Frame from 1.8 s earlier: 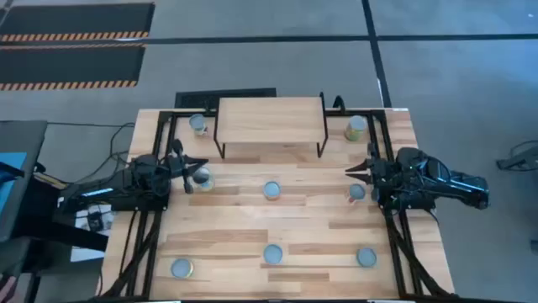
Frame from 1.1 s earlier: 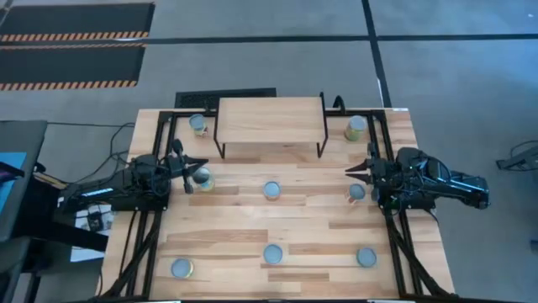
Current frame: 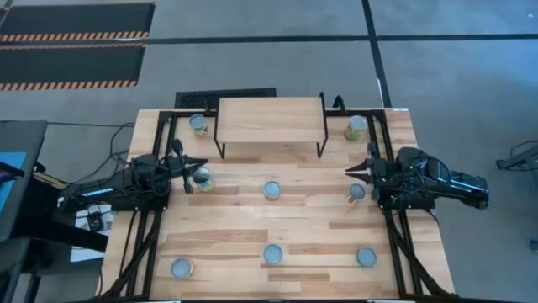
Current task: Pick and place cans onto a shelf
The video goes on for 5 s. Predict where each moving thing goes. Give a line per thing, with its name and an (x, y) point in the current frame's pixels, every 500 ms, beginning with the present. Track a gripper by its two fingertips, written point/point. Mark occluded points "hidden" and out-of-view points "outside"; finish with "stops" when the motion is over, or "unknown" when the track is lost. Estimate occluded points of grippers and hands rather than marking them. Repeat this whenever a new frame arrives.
robot's right gripper: (345, 174)/(345, 170) (346, 169)/(345, 165) (342, 148)/(342, 147) (315, 152)/(315, 152) (295, 187)/(295, 187) (273, 201)/(272, 197) (270, 202)/(269, 195) (272, 198)/(271, 192) (274, 197)/(273, 194) (273, 193)/(273, 192) (269, 145)/(269, 144)

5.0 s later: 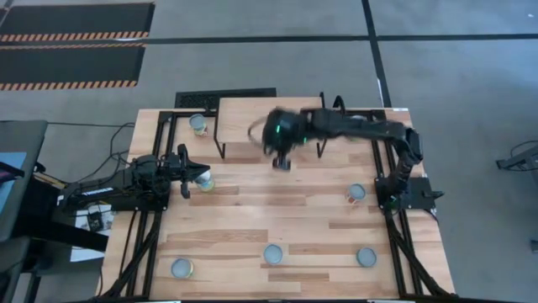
robot's left gripper: (210, 168)/(210, 168) (210, 168)/(210, 168) (210, 167)/(210, 167) (210, 167)/(210, 167) (210, 167)/(210, 167) (210, 167)/(210, 168) (210, 168)/(210, 168) (210, 168)/(210, 168) (210, 181)/(210, 181) (210, 184)/(210, 184) (219, 185)/(219, 185)
robot's right gripper: (269, 145)/(269, 144) (297, 104)/(298, 103) (304, 104)/(305, 104) (303, 105)/(304, 105) (303, 106)/(303, 105) (302, 108)/(303, 107) (302, 108)/(303, 106) (300, 111)/(301, 108) (277, 136)/(277, 136) (282, 170)/(282, 170) (296, 172)/(296, 172)

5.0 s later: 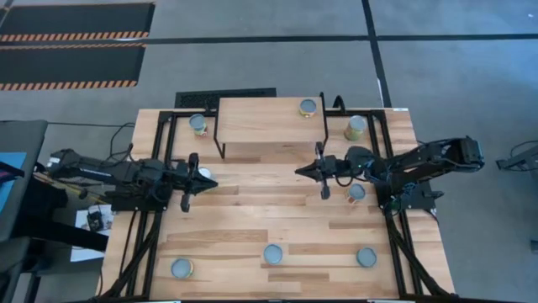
green and yellow can: (182, 268) (182, 268) (182, 268) hidden hidden hidden hidden hidden (278, 117) (283, 108) (282, 109)
robot's left gripper: (219, 185)/(219, 185) (221, 206)/(221, 206) (211, 249)/(211, 249) (188, 280)/(190, 281) (182, 274)/(186, 279) (184, 271)/(187, 275) (219, 241)/(219, 242) (261, 173)/(261, 174) (277, 119)/(277, 119) (278, 112)/(278, 112) (279, 111)/(280, 113)
robot's right gripper: (296, 172)/(296, 172) (301, 173)/(301, 173) (301, 174)/(301, 174) (301, 179)/(301, 178) (301, 179)/(301, 178) (301, 179)/(301, 178) (301, 182)/(301, 182) (302, 189)/(302, 189) stops

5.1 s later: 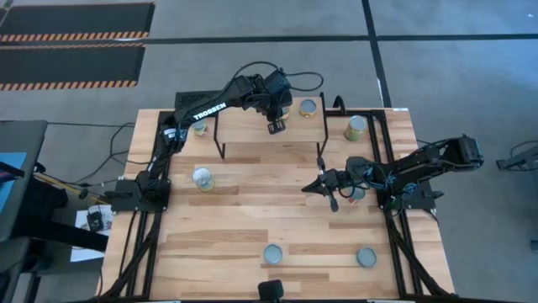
robot's left gripper: (279, 111)/(280, 113) (281, 108)/(282, 108) (273, 115)/(273, 115) (278, 110)/(278, 110) (281, 131)/(281, 131) (288, 144)/(288, 144) (289, 151)/(289, 151) (234, 132)/(234, 132) (195, 122)/(195, 122) (197, 128)/(197, 128) (194, 126)/(196, 130)
robot's right gripper: (302, 191)/(302, 190) (302, 192)/(302, 192) (304, 200)/(304, 200) (303, 199)/(303, 198) (304, 202)/(304, 201) (305, 206)/(305, 206) (305, 206)/(305, 206) (304, 200)/(304, 199) (301, 185)/(301, 185) (308, 190)/(308, 190) (308, 188)/(308, 188)

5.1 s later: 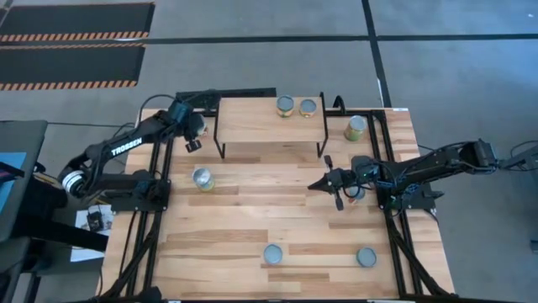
tall green and red can: (198, 125) (198, 124) (193, 101) (225, 96) (242, 99) (253, 103) (259, 105) stops
robot's left gripper: (195, 125)/(197, 129) (196, 125)/(197, 127) (190, 105)/(190, 105) (219, 97)/(219, 97) (257, 106)/(257, 106) (255, 108)/(255, 108) (258, 104)/(258, 104) (258, 106)/(258, 106) (260, 103)/(260, 106) (260, 101)/(260, 103) (255, 116)/(255, 116)

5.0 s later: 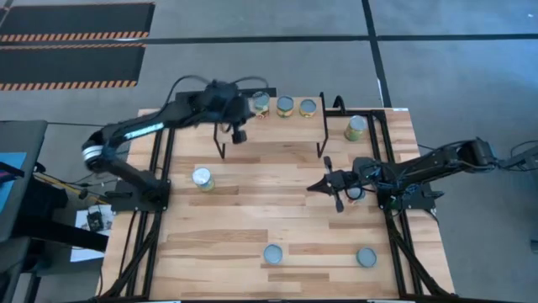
tall pale green pull-tab can: (203, 179) (203, 179) hidden hidden (204, 178) (210, 171) (237, 140) (238, 110) (240, 107) stops
robot's left gripper: (255, 116)/(255, 116) (245, 162)/(245, 162) (216, 177)/(216, 179) (206, 178)/(209, 184) (206, 177)/(208, 180) (215, 182)/(215, 182) (230, 135)/(230, 135) (238, 110)/(238, 110) (241, 105)/(241, 105) (240, 105)/(241, 106) (239, 100)/(240, 104)
robot's right gripper: (307, 189)/(307, 189) (298, 181)/(298, 181) (293, 181)/(293, 181) stops

